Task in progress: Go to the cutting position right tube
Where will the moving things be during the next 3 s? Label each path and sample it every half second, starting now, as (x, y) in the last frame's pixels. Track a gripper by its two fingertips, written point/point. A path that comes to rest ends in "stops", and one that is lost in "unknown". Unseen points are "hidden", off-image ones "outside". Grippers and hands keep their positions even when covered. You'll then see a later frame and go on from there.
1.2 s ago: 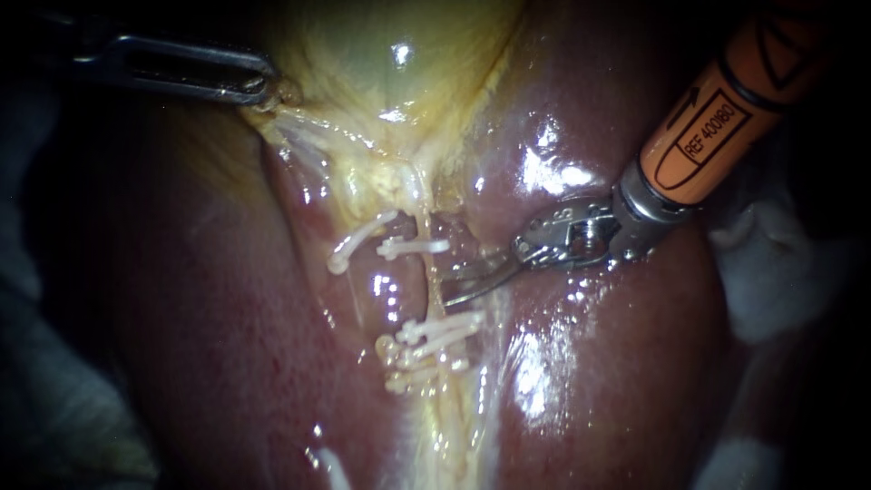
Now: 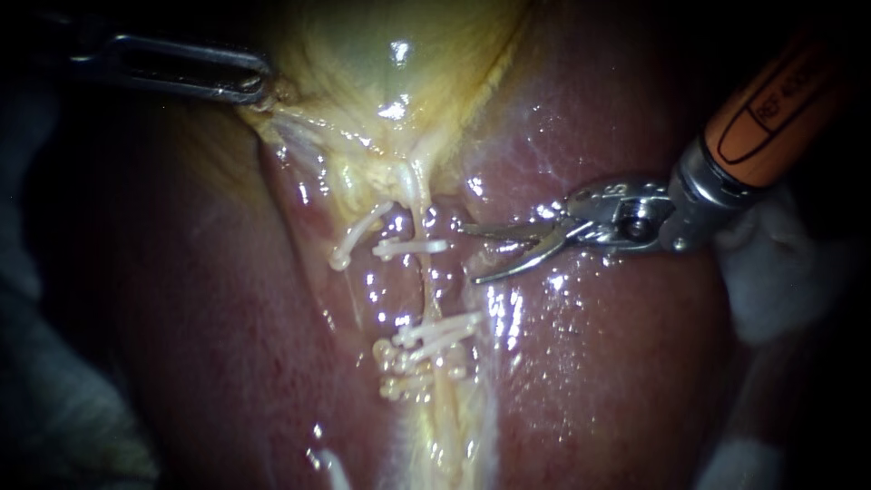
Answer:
right gripper (curved scissors): (461, 229)/(470, 282) (435, 250)/(452, 302) (414, 263)/(435, 313) (382, 274)/(390, 323) (355, 278)/(363, 329) (342, 281)/(354, 334) (332, 283)/(350, 339)

